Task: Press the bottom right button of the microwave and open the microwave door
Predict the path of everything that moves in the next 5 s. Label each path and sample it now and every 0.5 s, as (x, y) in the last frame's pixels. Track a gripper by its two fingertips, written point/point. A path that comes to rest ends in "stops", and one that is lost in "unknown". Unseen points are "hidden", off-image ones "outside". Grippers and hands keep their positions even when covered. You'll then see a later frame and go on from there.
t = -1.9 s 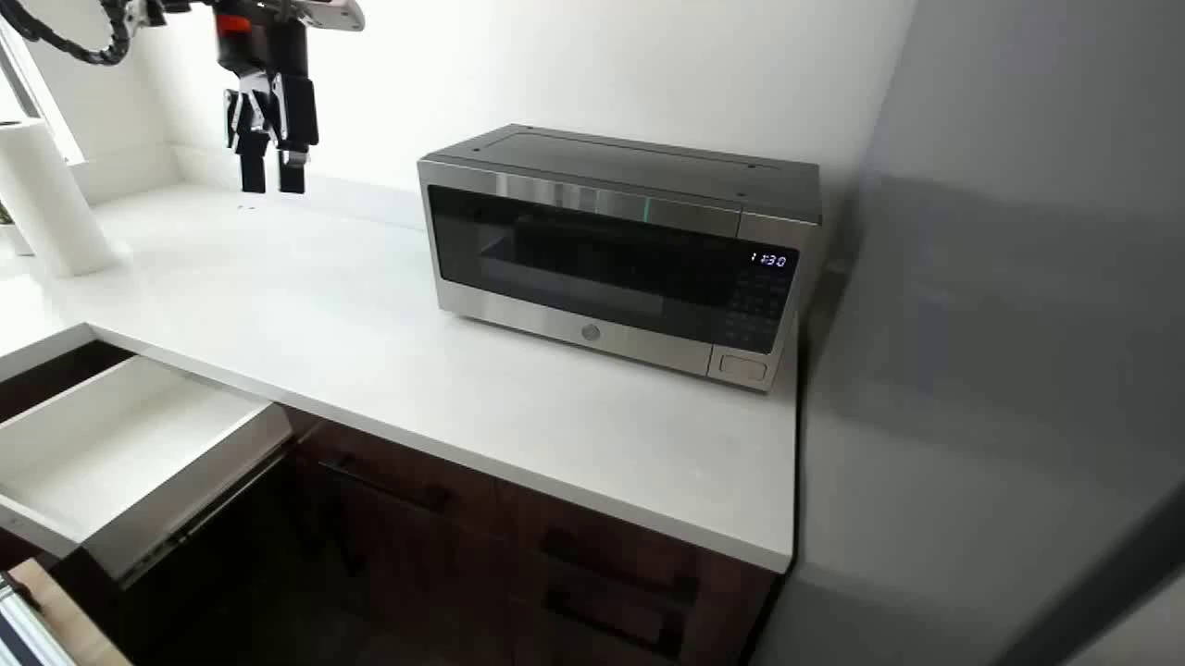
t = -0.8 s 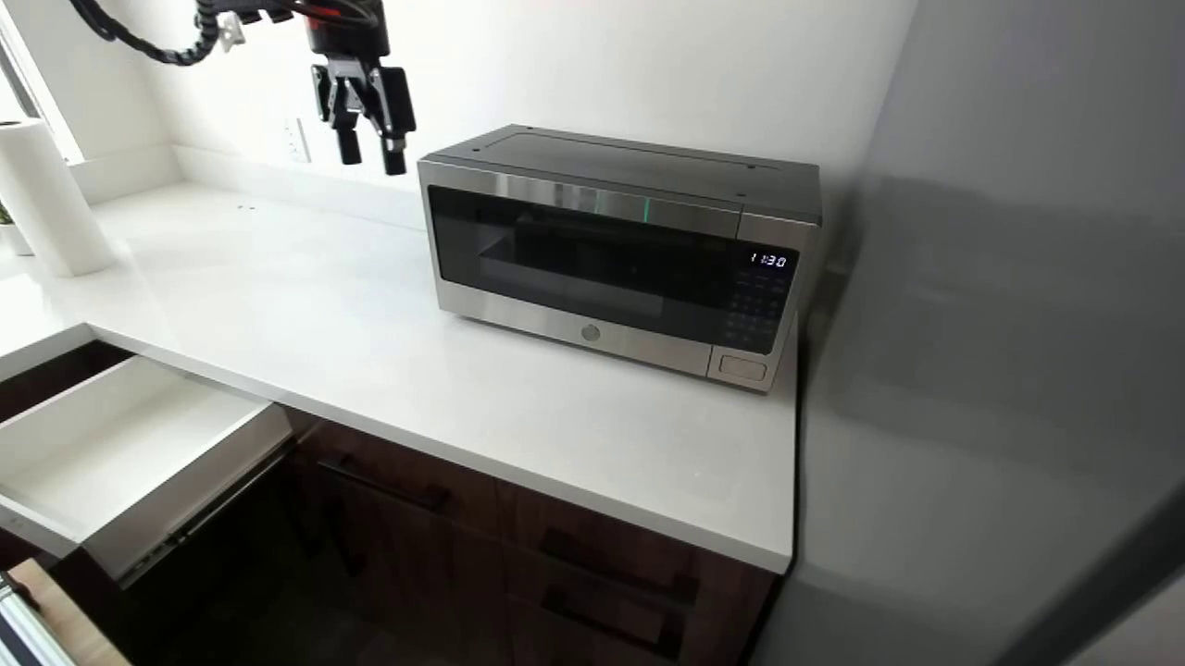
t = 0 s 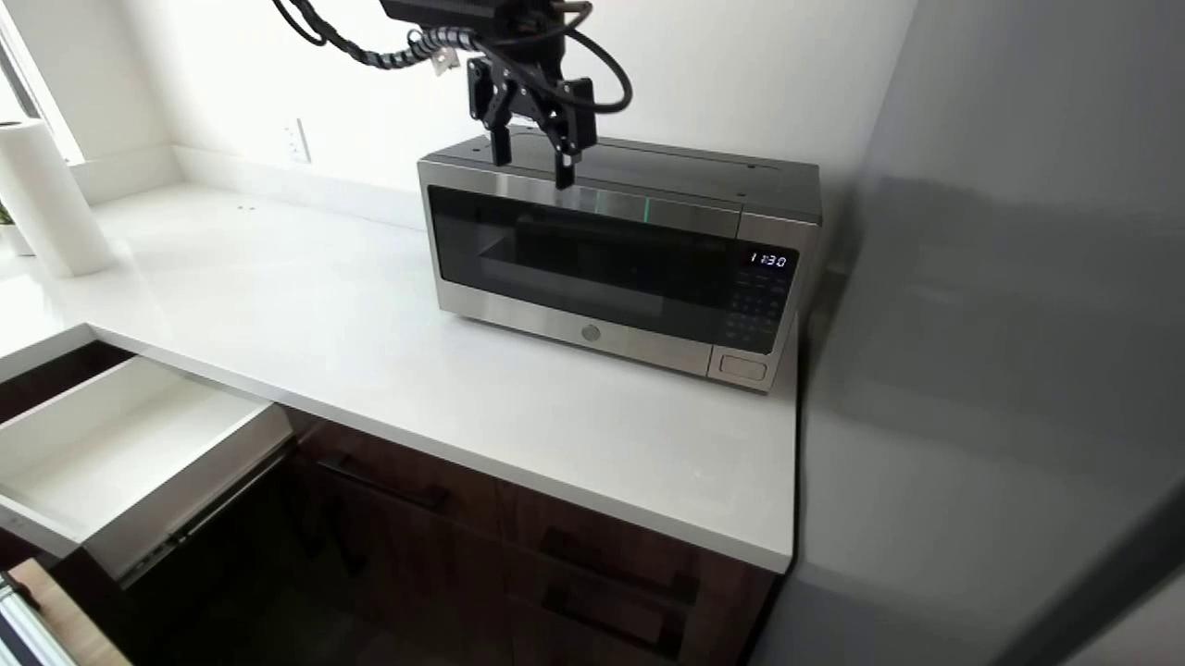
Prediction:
gripper: (565, 187)/(506, 168) (614, 245)/(570, 201) (663, 327)/(640, 266) (661, 319)/(638, 259) (644, 346)/(635, 285) (682, 348)/(685, 316) (728, 363)/(728, 363) (736, 373)/(736, 372) (725, 380)/(725, 380) (730, 378)/(731, 378) (735, 383)/(735, 382)

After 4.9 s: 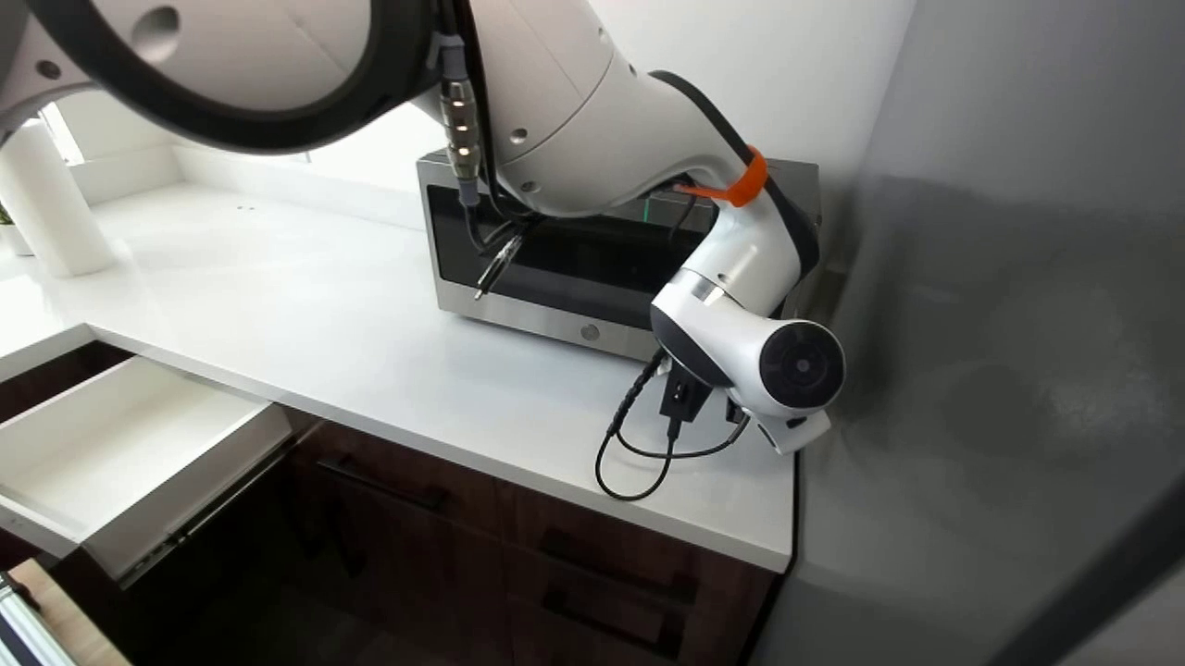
gripper: (735, 382)/(735, 381) (732, 373)/(732, 373) (732, 372)/(732, 371) (723, 368)/(724, 367) (717, 365)/(717, 364) (718, 364)/(718, 364) (717, 364)/(718, 364) (718, 366)/(718, 365) (719, 361)/(719, 361) (726, 356)/(726, 356) (731, 366)/(731, 365)

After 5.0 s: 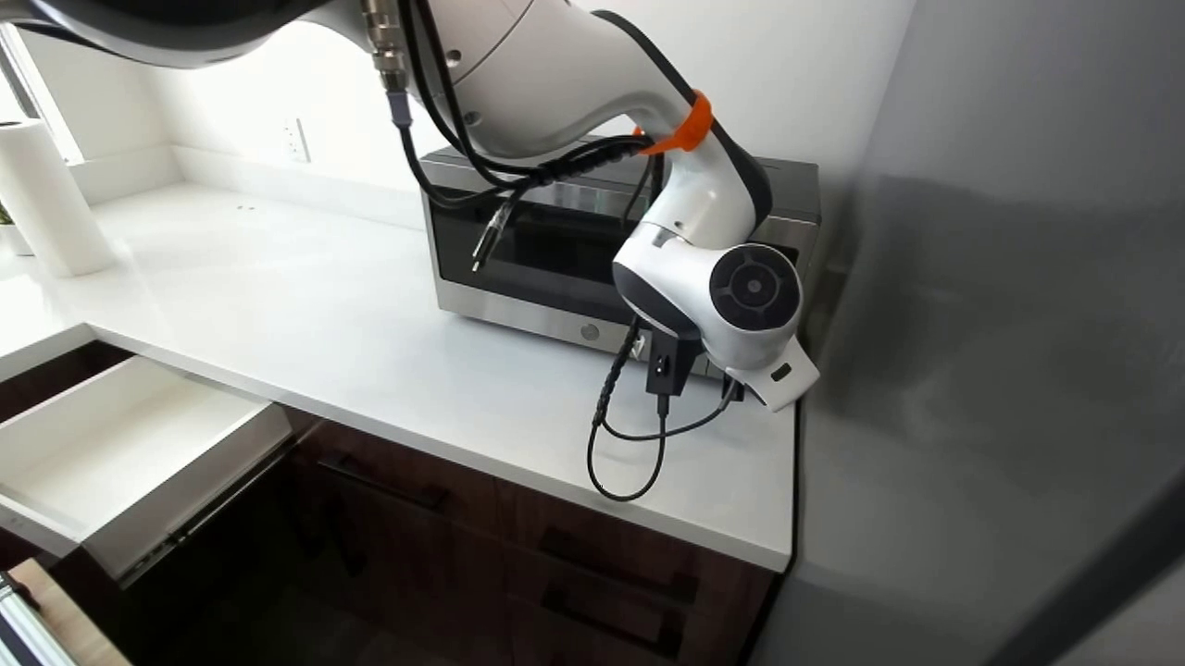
gripper: (731, 366)/(731, 365) (734, 373)/(734, 372) (741, 373)/(741, 372) (744, 377)/(744, 377) (742, 376)/(742, 375) (737, 373)/(737, 372) (729, 365)/(729, 365) (722, 364)/(722, 364) (743, 362)/(743, 362) (754, 404)/(753, 392) (732, 467)/(715, 415)

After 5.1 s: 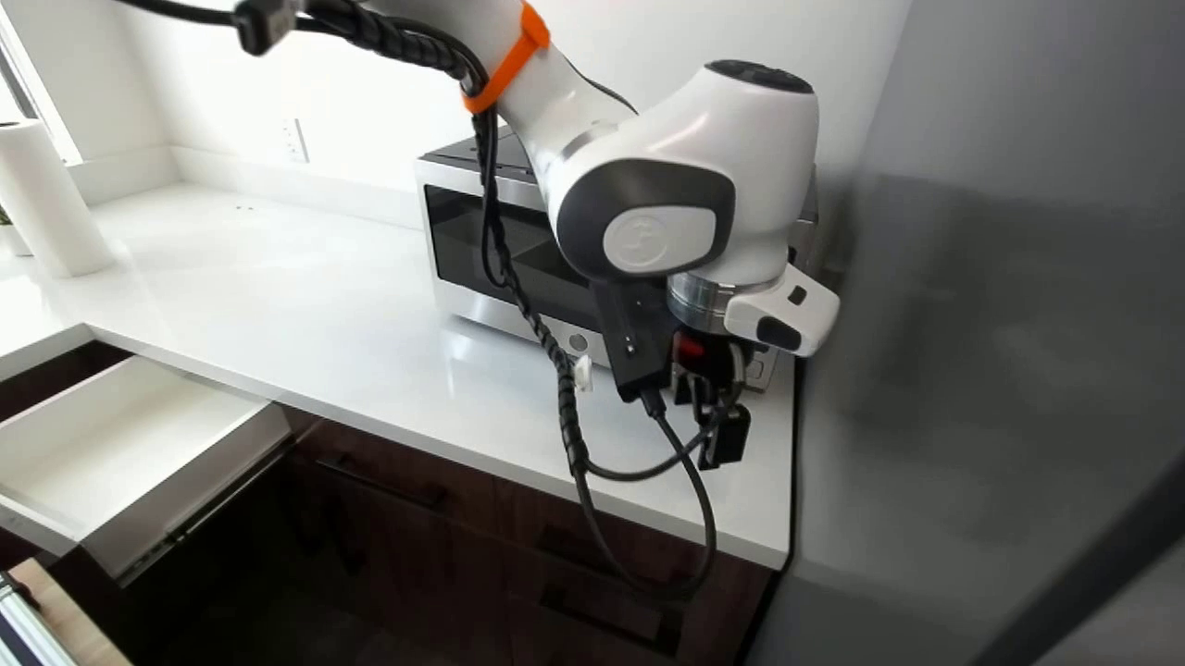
microwave door with dark window: (572, 274) (572, 274) (572, 274) (572, 274) (572, 274) (572, 274) (572, 274) (572, 275) (569, 279) (548, 294) (525, 311)
gripper: (710, 467)/(686, 409) (644, 333)/(595, 301) (591, 185)/(544, 170) (615, 131)/(599, 126) (660, 144)/(659, 144) (696, 181)/(696, 181) (710, 195)/(709, 195) (717, 214)/(716, 214) (720, 231)/(720, 231) (706, 263)/(706, 262) (642, 281)/(641, 281)

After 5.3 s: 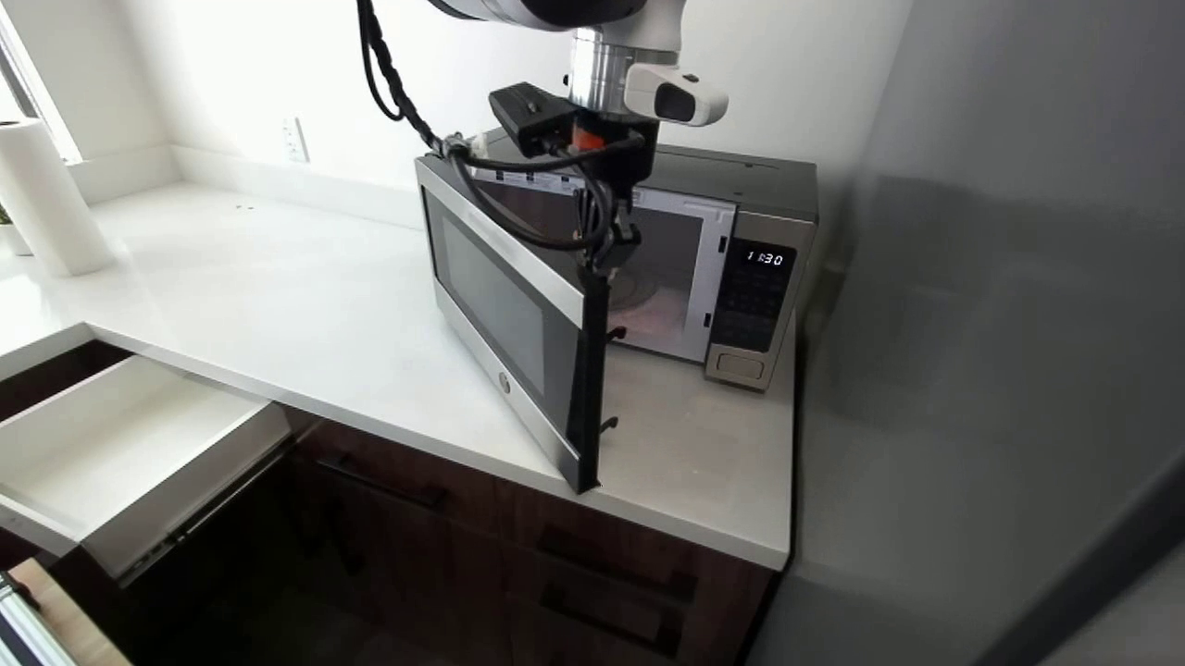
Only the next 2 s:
microwave door with dark window: (513, 320) (423, 336) (333, 352) (243, 338) (232, 335)
gripper: (599, 295)/(599, 295) (515, 302)/(514, 302) (501, 286)/(494, 279) (497, 296)/(446, 269) (495, 262)/(416, 236)

